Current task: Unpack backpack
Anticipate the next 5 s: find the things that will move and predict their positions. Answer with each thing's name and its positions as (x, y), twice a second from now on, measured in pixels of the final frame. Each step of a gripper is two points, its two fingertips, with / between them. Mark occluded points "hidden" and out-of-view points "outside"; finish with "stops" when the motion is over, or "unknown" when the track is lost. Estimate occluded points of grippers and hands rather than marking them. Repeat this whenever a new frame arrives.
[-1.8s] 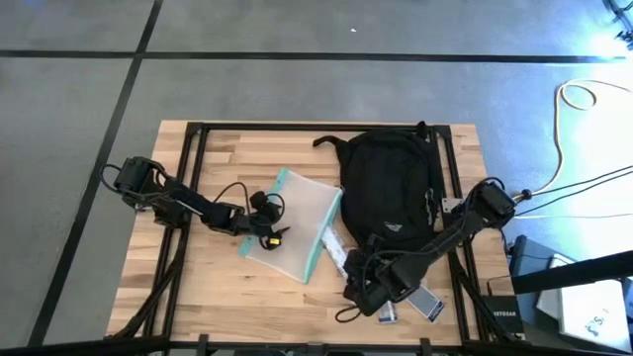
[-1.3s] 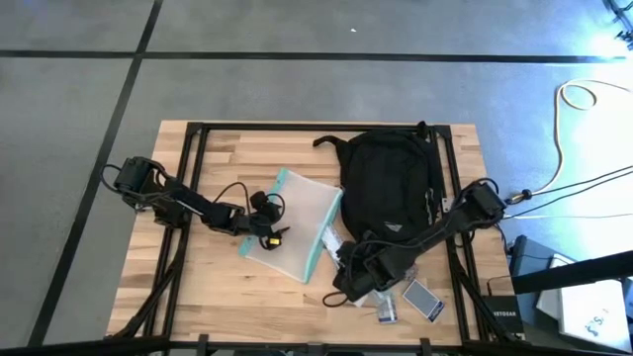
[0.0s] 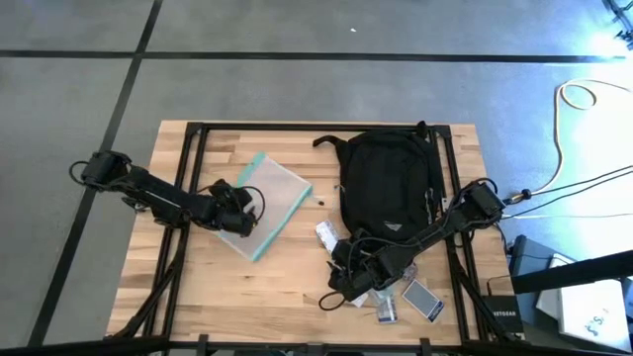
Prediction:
translucent zipper pouch with teal edges: (257, 206) (257, 206) (257, 206) (257, 206) (255, 198) (253, 189) stops
robot's left gripper: (240, 188)/(254, 204) (251, 191)/(263, 208) (287, 185)/(292, 204) (295, 190)/(295, 198) (288, 170)/(288, 170) (271, 150)/(271, 150) (297, 175)/(297, 175) (330, 204)/(330, 204) (362, 209)/(359, 225) (369, 210)/(364, 229) (364, 214)/(364, 215)
robot's right gripper: (328, 261)/(338, 242) (327, 261)/(337, 242) (324, 258)/(335, 239) (325, 259)/(335, 240) (325, 259)/(335, 240) (324, 258)/(334, 239) (326, 252)/(336, 231) (349, 273)/(358, 252) (365, 296)/(373, 273) (367, 293)/(375, 270) (372, 301)/(381, 278)

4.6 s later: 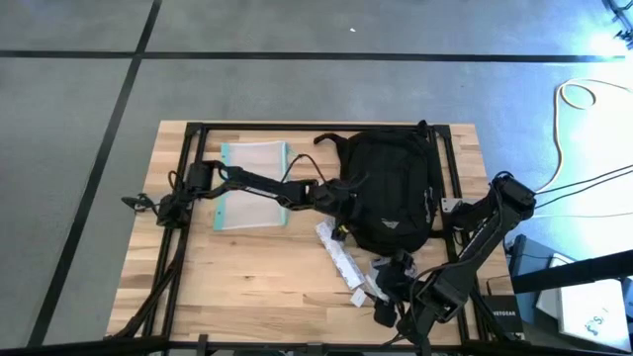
black backpack: (390, 190) (386, 192) (372, 202) (366, 200) (363, 197) (360, 195) stops
white ruler: (340, 255) (340, 255) (328, 265) (318, 272) stops
small white eraser: (359, 298) (359, 298) (351, 311) (347, 316) stops
correction tape in clear package: (384, 294) (384, 294) (380, 306) stops
robot's left gripper: (367, 208)/(363, 226) (361, 215)/(361, 216) (356, 203)/(356, 203) (344, 205)/(344, 206) (343, 211)/(343, 211) (341, 213)/(341, 213) stops
robot's right gripper: (366, 292)/(375, 270) (375, 302)/(383, 280) (378, 275)/(391, 257) (380, 260)/(395, 245) (369, 243)/(383, 228) (370, 237)/(377, 221) (371, 242)/(377, 226) (372, 243)/(377, 227) (373, 239)/(375, 233) (373, 234)/(373, 233) (371, 227)/(371, 227)

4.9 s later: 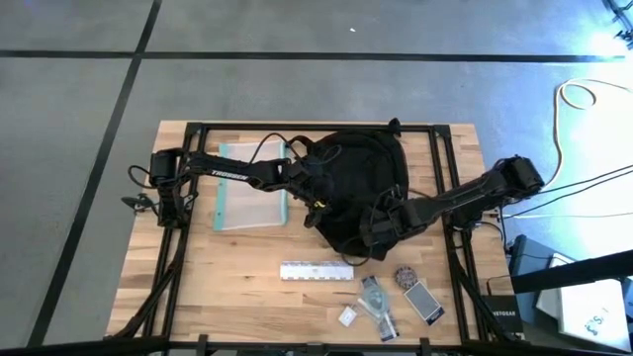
black backpack: (357, 193) (357, 191) (357, 190) (356, 190) (356, 188) (354, 183) (351, 182) (349, 183) (348, 184) (352, 186) (348, 192)
robot's left gripper: (338, 213)/(338, 213) (338, 213)/(338, 213) (338, 212)/(338, 213) (336, 211)/(336, 211) (333, 207)/(333, 208) (321, 200)/(321, 201) (316, 191)/(316, 191) (314, 192)/(314, 192) (311, 199)/(311, 200) (326, 202)/(326, 213) (332, 233)/(323, 250)
robot's right gripper: (372, 229)/(372, 229) (368, 221)/(368, 221) (359, 218)/(359, 218) (360, 239)/(360, 239) (382, 248)/(382, 248) (402, 249)/(402, 249) (410, 248)/(410, 248) (405, 244)/(405, 244) (403, 242)/(404, 241) (391, 244)/(404, 225) (347, 246)/(360, 222)

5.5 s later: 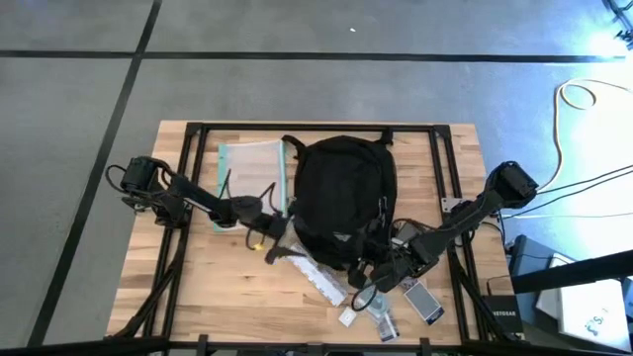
translucent zipper pouch with teal edges: (251, 185) (251, 185) (251, 185) (251, 185) (251, 188) (253, 216) (254, 233) stops
white ruler: (316, 275) (316, 275) (316, 275) (316, 275) (316, 275) (316, 275) (324, 283) stops
robot's left gripper: (315, 237)/(307, 256) (289, 232)/(286, 252) (270, 199)/(276, 215) (265, 182)/(273, 195) (262, 196)/(269, 209) (263, 239)/(262, 252) (253, 258)/(247, 269) (268, 232)/(264, 248) (263, 231)/(260, 248) (263, 220)/(263, 238) (265, 221)/(264, 244)
robot's right gripper: (335, 259)/(346, 234) (326, 267)/(333, 239) (324, 264)/(332, 237) (319, 260)/(327, 234) stops

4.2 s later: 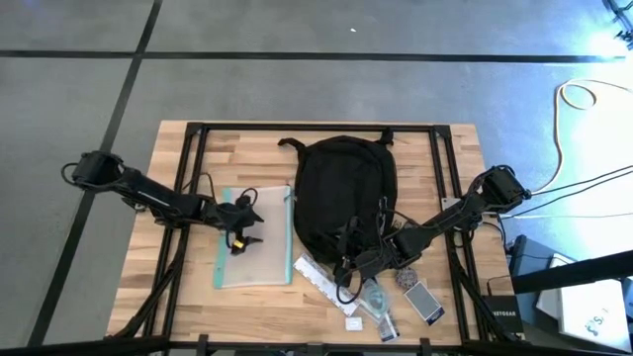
robot's left gripper: (263, 223)/(262, 240) (264, 219)/(264, 239) (263, 216)/(263, 239) (261, 216)/(262, 238) (263, 221)/(264, 232) (264, 226)/(264, 227) (272, 226)/(272, 226) (286, 228)/(283, 238) (293, 236)/(285, 251) (294, 234)/(284, 248) (290, 241)/(283, 248)

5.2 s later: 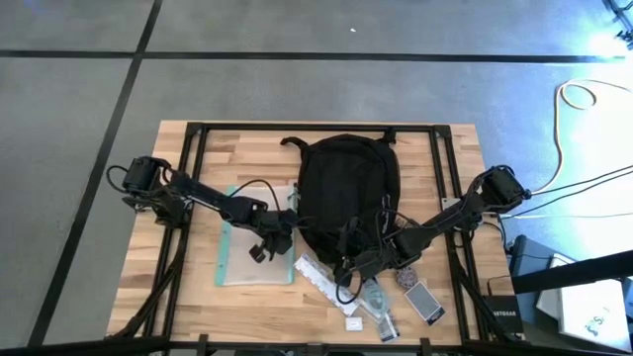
robot's left gripper: (290, 243)/(285, 247) (295, 237)/(288, 245) (297, 226)/(289, 237) (295, 228)/(286, 238) (296, 226)/(288, 234) (288, 231)/(287, 231) (303, 219)/(297, 225) (296, 206)/(285, 218) (294, 209)/(282, 219) (288, 209)/(280, 217) (283, 214)/(282, 215)

